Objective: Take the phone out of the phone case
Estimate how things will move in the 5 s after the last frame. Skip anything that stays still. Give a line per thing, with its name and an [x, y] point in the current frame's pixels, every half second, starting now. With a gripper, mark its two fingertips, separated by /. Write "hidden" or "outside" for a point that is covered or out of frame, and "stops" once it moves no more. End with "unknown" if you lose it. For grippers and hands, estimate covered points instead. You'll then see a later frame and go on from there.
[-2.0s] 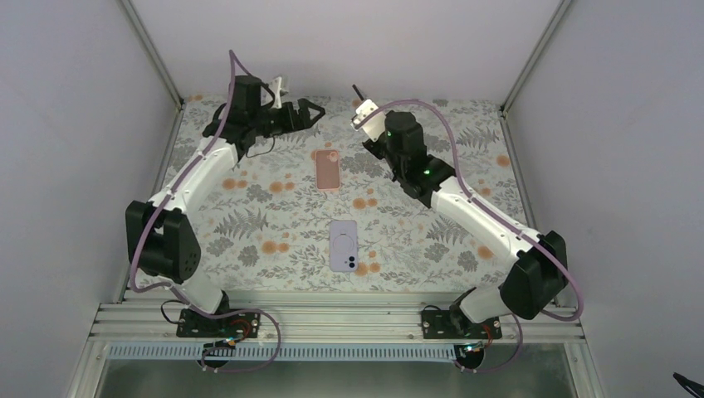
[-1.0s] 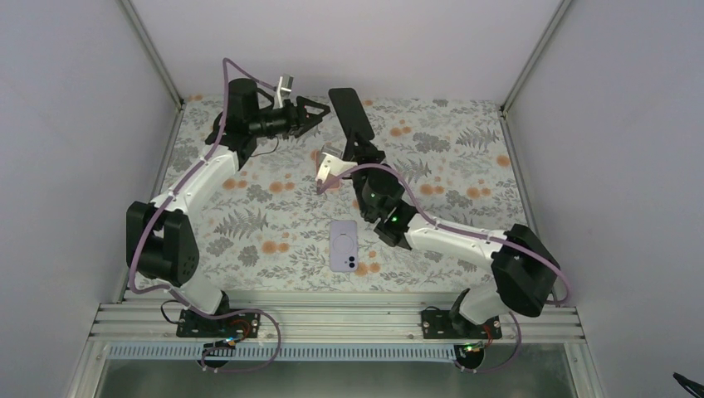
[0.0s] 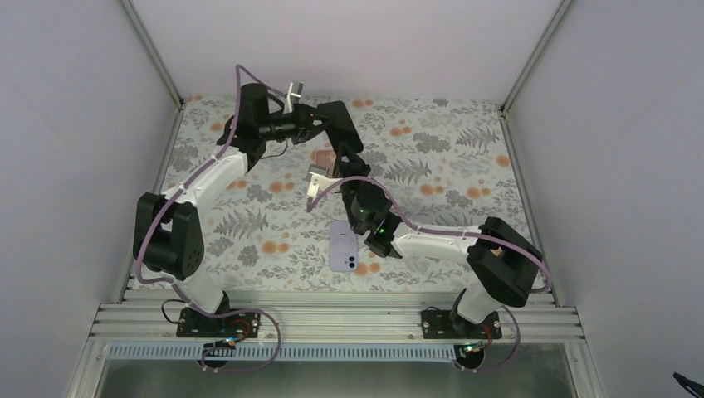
black phone: [341, 128] [335, 130] [328, 132] [330, 132] [337, 137] [347, 138] [357, 146] [363, 161] [361, 166] [357, 169] [353, 170]
robot's left gripper: [333, 121]/[335, 119] [328, 122]/[329, 120] [322, 122]/[323, 121] [324, 122]/[324, 122] [335, 129]/[335, 130] [339, 130]/[339, 131] [323, 111]/[334, 117] [321, 113]/[334, 118] [322, 116]/[335, 119] stops
robot's right gripper: [341, 145]/[341, 144] [333, 159]/[343, 134] [329, 166]/[349, 130] [350, 144]/[367, 122] [347, 145]/[351, 139] [348, 145]/[348, 144] [365, 145]/[366, 145] [366, 163]/[367, 163] [364, 166]/[365, 167] [360, 170]/[361, 171] [355, 171]/[356, 172]

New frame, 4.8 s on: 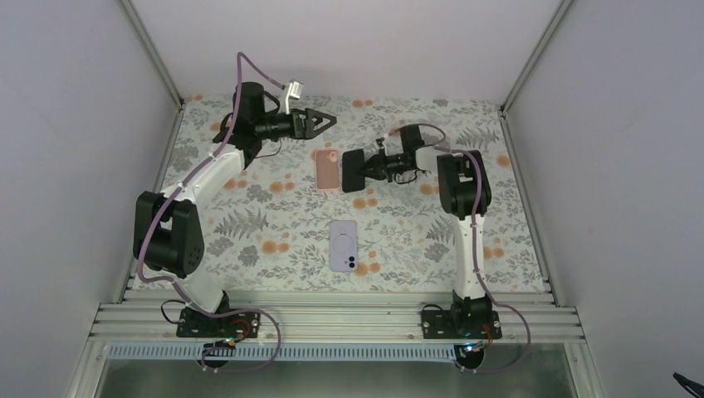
robot's left gripper: [322, 119]/[335, 120] [322, 119]/[335, 120] [322, 118]/[335, 119] [321, 118]/[335, 119] [320, 118]/[335, 119] [320, 119]/[334, 119] [319, 119]/[334, 119] [314, 121]/[331, 131] [318, 193]/[318, 230] [331, 216]/[316, 248] [341, 228]/[323, 257]
robot's right gripper: [356, 172]/[357, 172] [355, 170]/[356, 171] [353, 164]/[358, 174] [348, 159]/[359, 174] [348, 154]/[360, 169] [347, 154]/[359, 169] [350, 153]/[366, 165] [352, 144]/[369, 153] [396, 122]/[412, 131] [409, 120]/[425, 130] [415, 120]/[431, 131]

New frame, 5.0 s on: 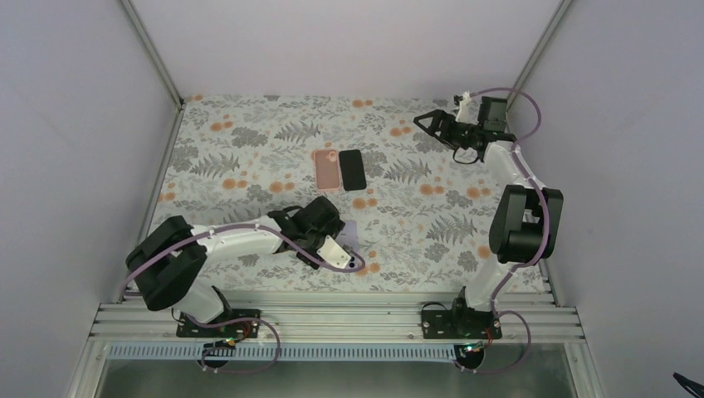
lavender phone case: [343, 246] [346, 244] [363, 235] [364, 236] [359, 234] [359, 232] [361, 220] [370, 180] [376, 172] [382, 168] [391, 170]
lavender phone with black screen: [343, 246] [346, 244] [363, 235] [364, 236] [359, 234] [359, 232] [361, 220] [370, 180] [376, 172] [382, 168] [391, 170]
robot's left gripper: [342, 228]/[323, 257] [362, 228]/[345, 258] [380, 219]/[367, 249] [366, 221]/[355, 247] [356, 221]/[349, 246] [354, 221]/[349, 245] [355, 209]/[356, 232] [362, 169]/[370, 193] [366, 160]/[376, 184] [372, 149]/[382, 181] [385, 163]/[383, 199]
robot's right gripper: [416, 120]/[431, 131] [418, 119]/[432, 131] [428, 115]/[442, 128] [429, 116]/[442, 128] [428, 117]/[441, 129] [428, 119]/[440, 131] [428, 118]/[440, 129] [408, 153]/[416, 162] [392, 162]/[396, 166] [398, 160]/[399, 161] [411, 168]/[411, 170]

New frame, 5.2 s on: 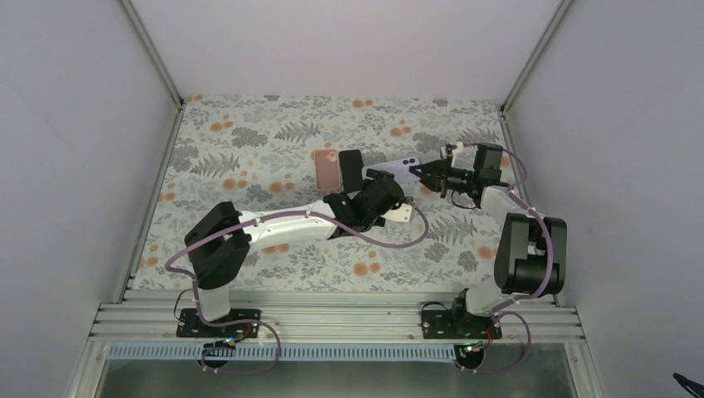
lavender phone case: [392, 171] [392, 171] [394, 170] [391, 163] hidden hidden [391, 103] [394, 108] [395, 111] stops
lavender phone with black screen: [392, 171] [392, 171] [394, 170] [391, 163] hidden hidden [391, 103] [394, 108] [395, 111] stops
robot's left gripper: [386, 172]/[380, 204] [388, 169]/[385, 183] [388, 170]/[388, 172] [390, 160]/[390, 164] [385, 132]/[387, 136] [397, 128]/[399, 132] [383, 112]/[384, 113] [386, 117]/[387, 119] [387, 118]/[387, 119] [372, 115]/[372, 126] [366, 133]/[366, 142]
robot's right gripper: [410, 170]/[410, 172] [411, 169]/[411, 171] [412, 168]/[412, 176] [419, 146]/[420, 160] [422, 137]/[424, 147] [431, 116]/[434, 113] [421, 103]/[422, 96] [405, 100]/[405, 98] [403, 98]/[403, 98] [407, 100]/[407, 100] [409, 100]/[409, 100]

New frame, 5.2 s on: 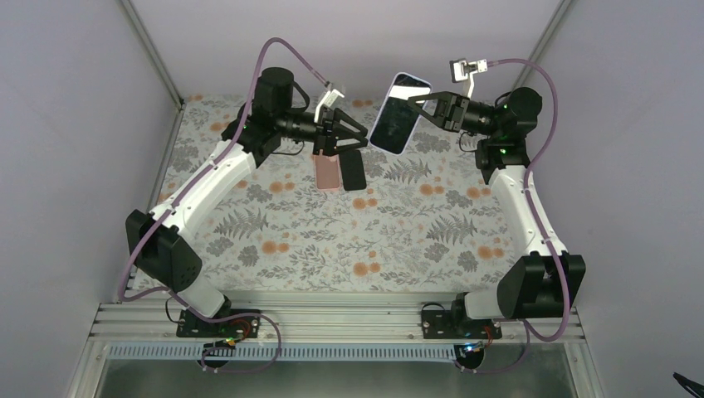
lavender phone case: [399, 113] [400, 113] [402, 113] [405, 114] [403, 121] [403, 123] [403, 123] stops
lavender phone with black screen: [399, 113] [400, 113] [402, 113] [405, 114] [403, 121] [403, 123] [403, 123] stops
robot's left gripper: [366, 133]/[366, 142] [369, 133]/[370, 141] [369, 133]/[370, 138] [369, 133]/[370, 137] [363, 133]/[366, 136] [358, 127]/[357, 139] [368, 139]/[365, 151] [370, 144]/[368, 151] stops

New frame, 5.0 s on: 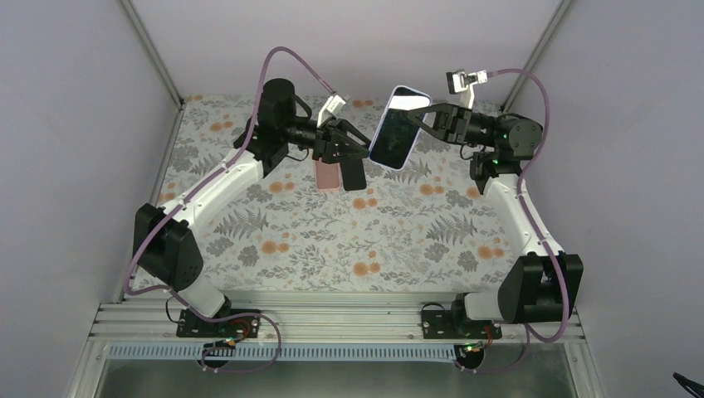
lavender phone case: [399, 128] [400, 130] [400, 133] [389, 136] [379, 139] [377, 141] [376, 141] [375, 139] [362, 136] [348, 140] [343, 144]
lavender phone with black screen: [399, 128] [400, 130] [400, 133] [389, 136] [379, 139] [377, 141] [376, 141] [375, 138] [361, 134] [347, 137] [343, 142]
robot's left gripper: [372, 146]/[367, 154] [371, 148]/[369, 154] [372, 151]/[370, 156] [370, 149]/[368, 154] [371, 151]/[369, 155] [371, 156]/[370, 158] [370, 158]/[370, 158] [369, 153]/[369, 153] [356, 149]/[357, 148] [344, 153]/[345, 151] [344, 152]/[345, 150]
robot's right gripper: [408, 114]/[407, 114] [408, 116]/[407, 115] [407, 119]/[406, 119] [394, 122]/[394, 121] [384, 128]/[383, 127] [380, 131]/[380, 131] [377, 126]/[376, 127] [390, 100]/[396, 98] [382, 108]/[404, 93] [348, 151]/[370, 128] [341, 152]/[359, 130]

